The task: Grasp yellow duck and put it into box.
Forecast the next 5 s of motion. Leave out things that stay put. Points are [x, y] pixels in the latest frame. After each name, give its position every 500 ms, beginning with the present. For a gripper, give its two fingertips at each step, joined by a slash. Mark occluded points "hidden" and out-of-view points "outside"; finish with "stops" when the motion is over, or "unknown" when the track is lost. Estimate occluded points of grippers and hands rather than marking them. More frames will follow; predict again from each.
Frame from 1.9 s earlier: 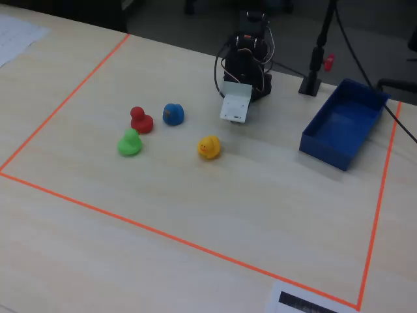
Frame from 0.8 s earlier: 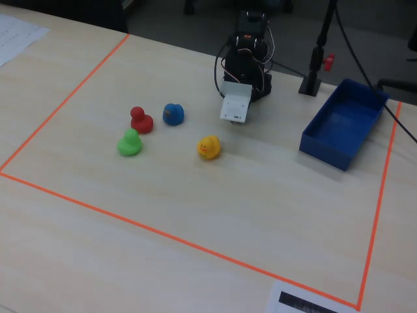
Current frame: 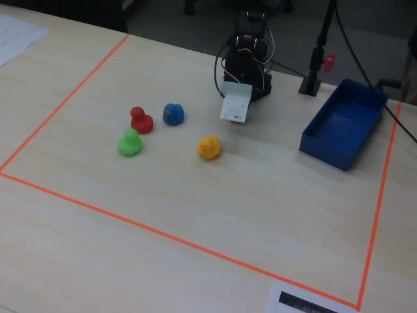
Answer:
yellow rubber duck: [209, 147] [209, 147] [209, 147] [209, 147] [209, 147] [209, 147] [208, 148] [212, 133] [232, 110] hidden [321, 79]
gripper: [235, 123]/[235, 123] [233, 123]/[233, 123] [235, 123]/[235, 123] [225, 122]/[225, 122] [209, 137]/[226, 143] [197, 143]/[218, 152] [192, 148]/[210, 158] [190, 143]/[192, 144] [218, 126]/[220, 126] [265, 90]/[267, 91] [323, 85]/[326, 85]

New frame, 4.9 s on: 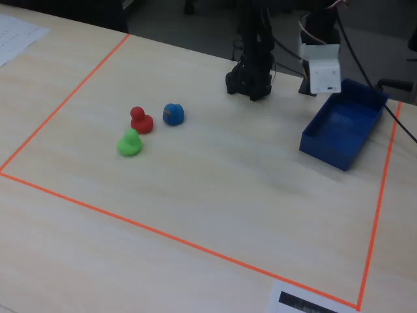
yellow rubber duck: [315, 74] [346, 95] [348, 115] [333, 125] [327, 126] stops
gripper: [313, 84]/[315, 84] [353, 104]/[355, 104] [350, 124]/[356, 124] [343, 121]/[350, 121] [269, 111]/[269, 111] [229, 116]/[229, 116] [230, 120]/[230, 120] [230, 122]/[230, 122] [230, 122]/[230, 122] [230, 122]/[230, 122] [229, 123]/[234, 124]

